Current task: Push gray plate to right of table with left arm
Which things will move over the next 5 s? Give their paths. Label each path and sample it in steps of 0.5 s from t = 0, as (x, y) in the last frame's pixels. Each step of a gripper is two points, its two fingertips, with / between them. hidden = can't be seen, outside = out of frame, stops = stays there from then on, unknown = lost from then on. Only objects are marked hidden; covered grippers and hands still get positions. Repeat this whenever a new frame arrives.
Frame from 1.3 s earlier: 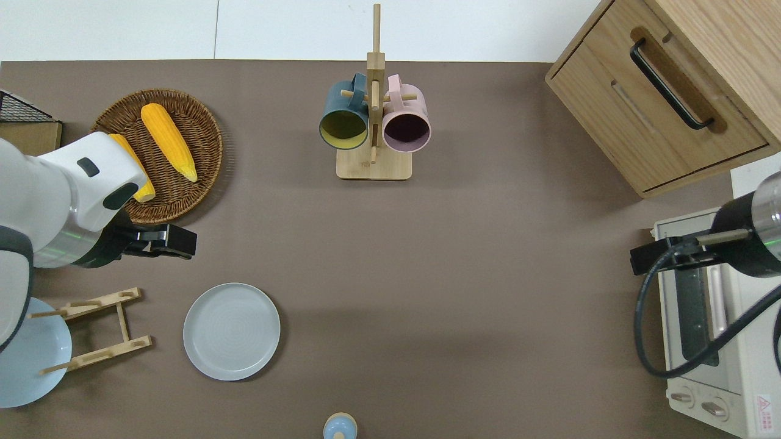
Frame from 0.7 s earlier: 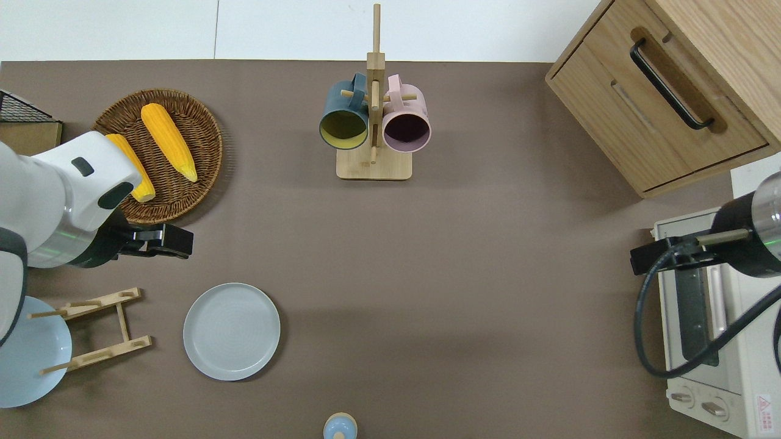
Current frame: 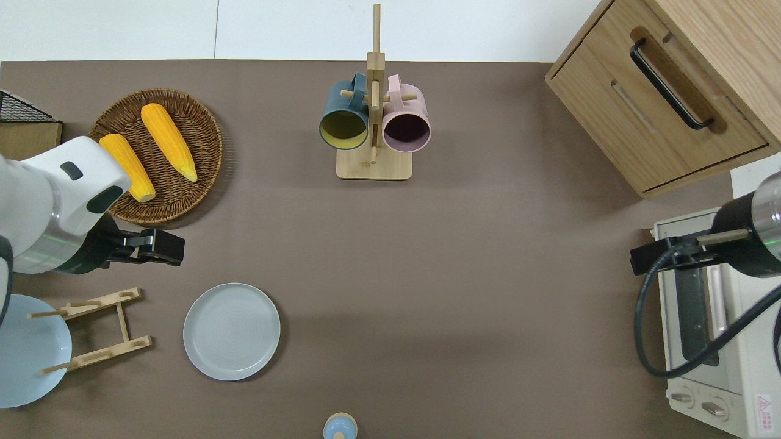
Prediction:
gray plate: (232, 332) (232, 332) (232, 332) (232, 332) (233, 331) (234, 329) (233, 329) (242, 320) (277, 299) (322, 291) (370, 289)
robot's left gripper: (180, 255)/(115, 257) (169, 266)/(104, 270) (181, 300)/(125, 307) (203, 322)/(157, 328) (211, 329)/(173, 334) (194, 329)/(190, 329) (192, 329)/(192, 329) (195, 326)/(194, 326) (237, 304)/(236, 304) (302, 300)/(301, 300) (366, 304)/(366, 304)

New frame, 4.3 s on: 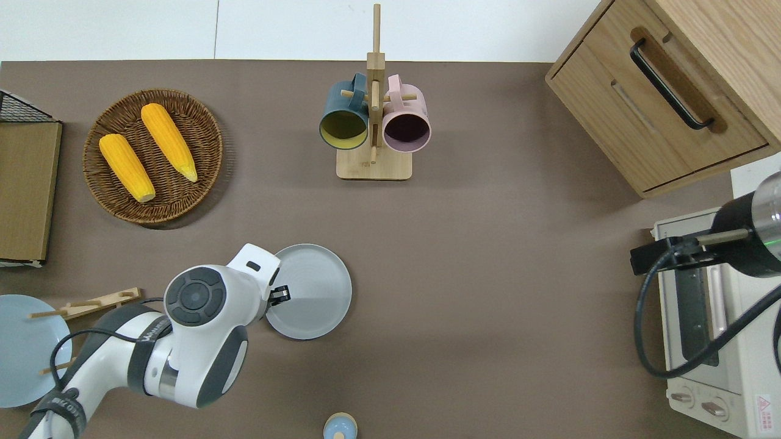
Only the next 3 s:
gray plate: (306, 291) (354, 289) (401, 287) (445, 285) stops
robot's left gripper: (277, 302)/(276, 303) (345, 300)/(345, 300) (391, 304)/(391, 305) (413, 311)/(412, 311) (405, 304)/(386, 314) (371, 270)/(325, 286) (265, 258)/(208, 267)

